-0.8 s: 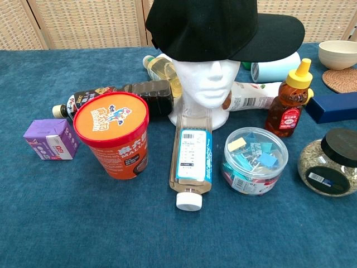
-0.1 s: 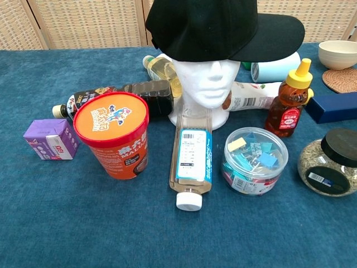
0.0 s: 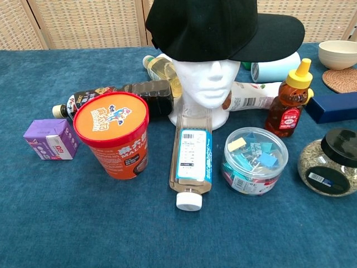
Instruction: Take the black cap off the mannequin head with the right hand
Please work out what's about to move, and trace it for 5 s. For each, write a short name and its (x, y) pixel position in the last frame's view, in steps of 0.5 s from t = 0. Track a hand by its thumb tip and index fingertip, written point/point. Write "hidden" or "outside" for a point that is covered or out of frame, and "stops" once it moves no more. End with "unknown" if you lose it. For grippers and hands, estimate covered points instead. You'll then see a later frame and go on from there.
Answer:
black baseball cap: (219, 27) (219, 27) (219, 27) (219, 27) (225, 18) (252, 26) (273, 21) (287, 6) (314, 14) (325, 38) (319, 62)
right robot hand: outside (324, 78)/(339, 1) (306, 78)/(320, 1) (279, 72)/(292, 6) (271, 53)/(273, 17) (282, 28)/(281, 11) (299, 7)/(298, 2) outside outside outside outside

